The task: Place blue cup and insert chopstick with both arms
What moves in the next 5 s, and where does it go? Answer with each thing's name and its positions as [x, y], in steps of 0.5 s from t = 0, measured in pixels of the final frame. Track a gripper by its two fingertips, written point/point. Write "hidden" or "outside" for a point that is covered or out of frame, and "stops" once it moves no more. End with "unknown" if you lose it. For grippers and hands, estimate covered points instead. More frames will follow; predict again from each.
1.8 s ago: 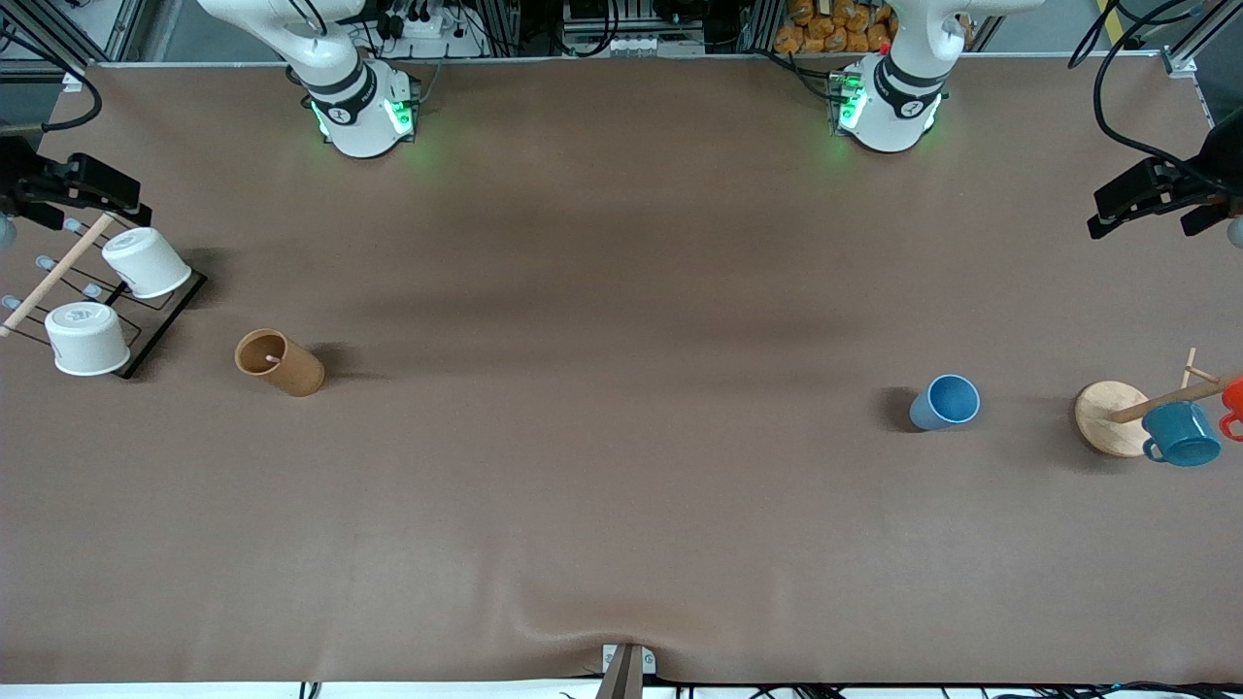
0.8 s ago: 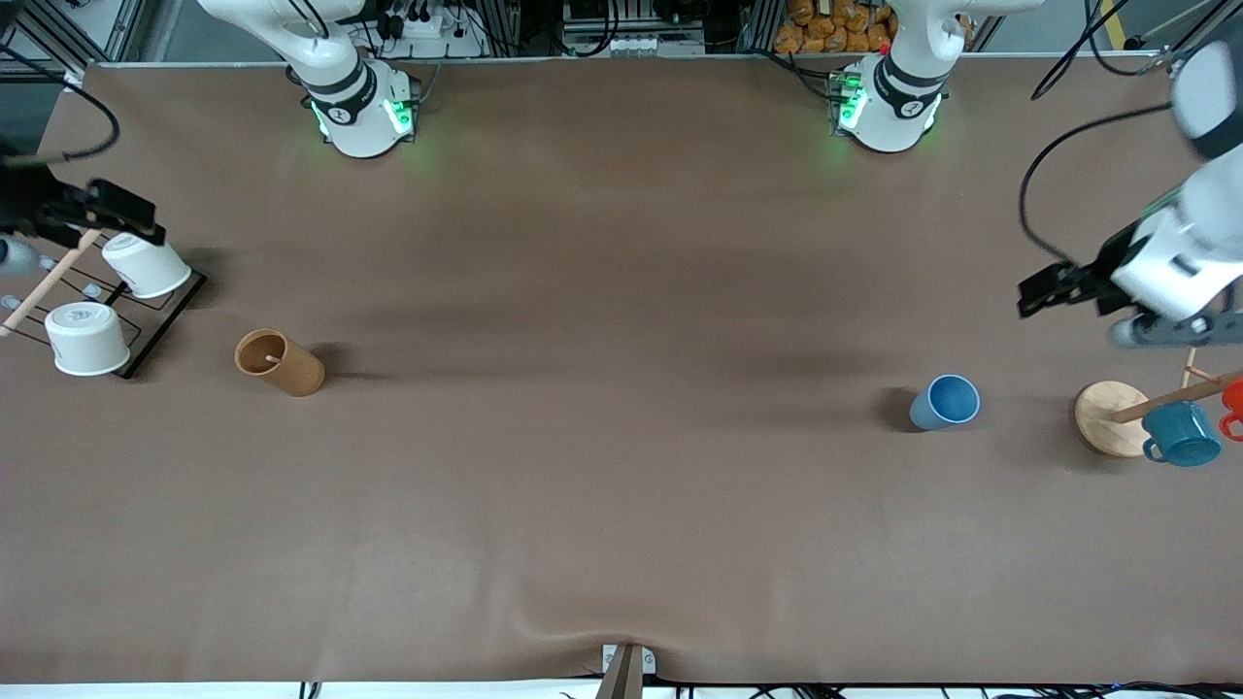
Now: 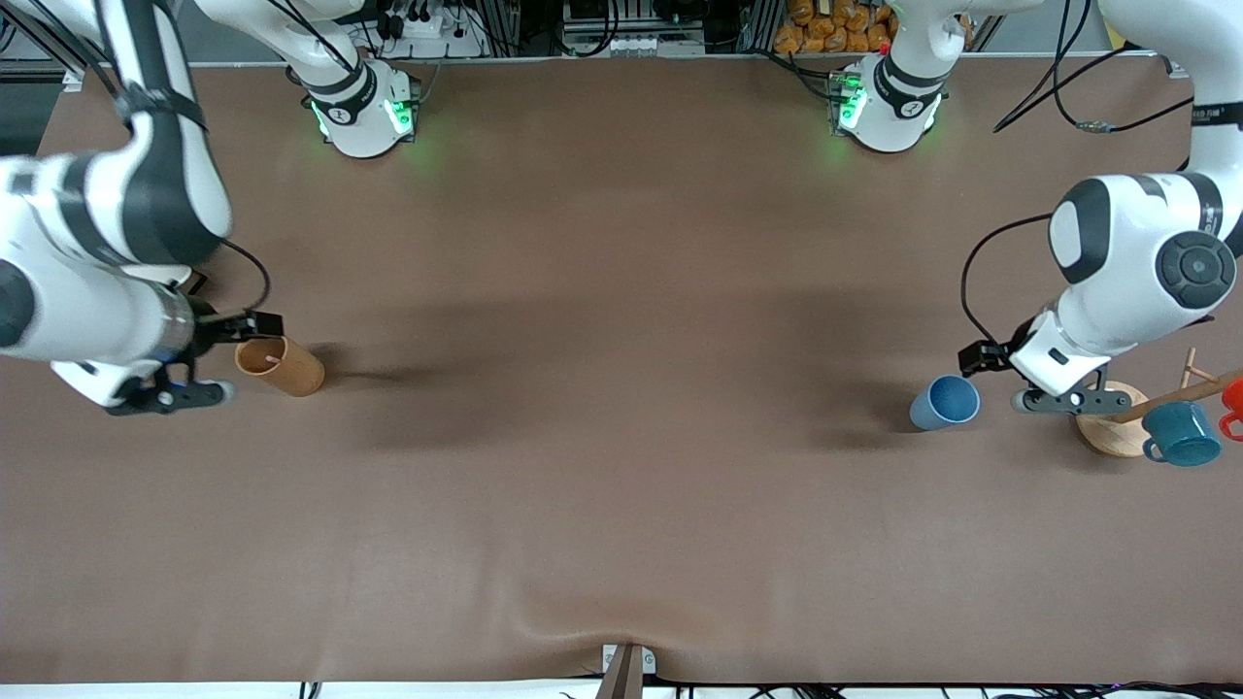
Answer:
blue cup: [944, 402] [944, 402] [942, 402] [918, 403] [826, 374] [734, 345] [651, 318] hidden hidden [616, 317] [616, 317]
pink chopstick: [282, 363] hidden hidden hidden hidden hidden hidden hidden [297, 322] [386, 317] [491, 306]
robot's left gripper: [968, 374]/[1023, 374] [969, 393]/[1015, 393] [966, 400]/[990, 399] [947, 403]/[950, 403] [870, 379]/[872, 380] [772, 351]/[775, 351] [666, 309]/[669, 309] [626, 308]/[628, 307] [621, 314]/[636, 310] [661, 345]/[713, 322] [854, 367]/[915, 338]
robot's right gripper: [209, 340]/[276, 332] [233, 355]/[297, 346] [243, 359]/[298, 351] [256, 361]/[293, 356] [265, 359]/[283, 357] [269, 351]/[276, 351] [248, 336]/[256, 335] [206, 316]/[215, 315] [260, 310]/[267, 308] [351, 300]/[359, 297] [465, 286]/[472, 282]

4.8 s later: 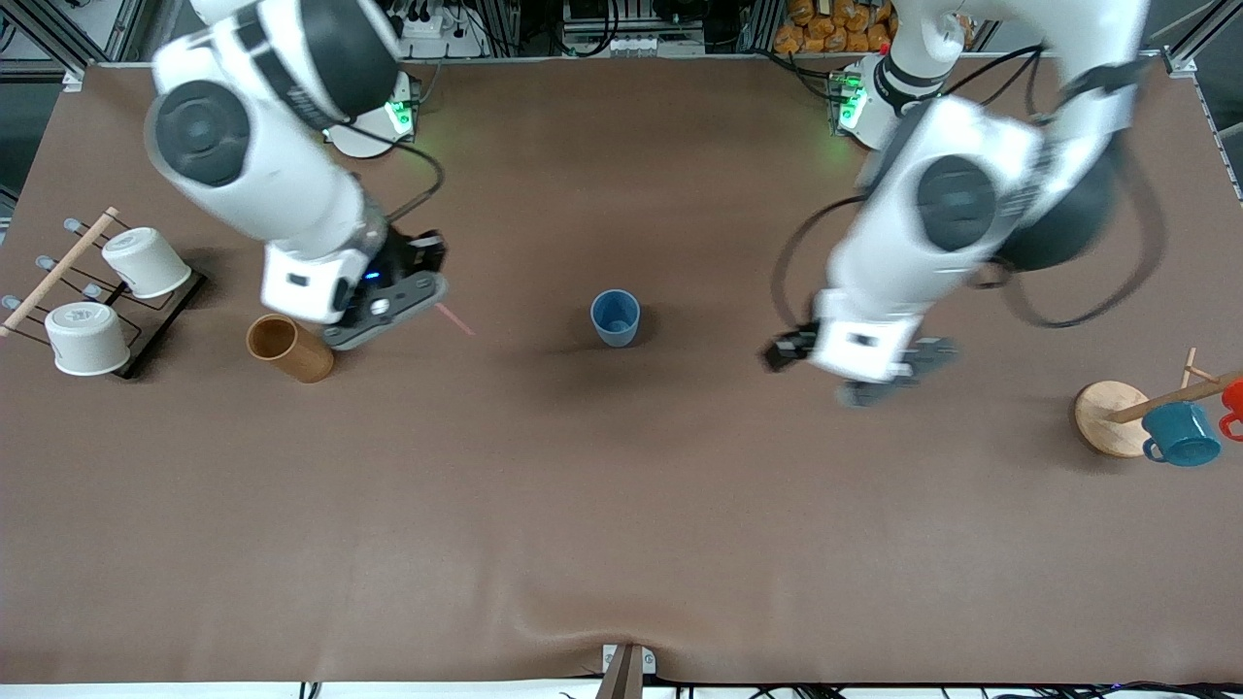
pink chopstick: [451, 317] [552, 290] [601, 282] hidden hidden hidden hidden hidden [602, 326] stops
robot's left gripper: [781, 364]/[839, 335] [935, 371]/[999, 345] [1053, 338]/[1129, 323] [1089, 290]/[1173, 280] [1082, 272]/[1166, 261] [1058, 269]/[1140, 261] stops
robot's right gripper: [421, 293]/[428, 289] [525, 265]/[532, 262] [585, 247]/[592, 244] [593, 263]/[600, 260] [598, 282]/[604, 280] [591, 294]/[617, 286] [511, 299]/[574, 284] [288, 320]/[352, 301] [118, 285]/[187, 271] [49, 227]/[127, 218] [34, 204]/[115, 206]

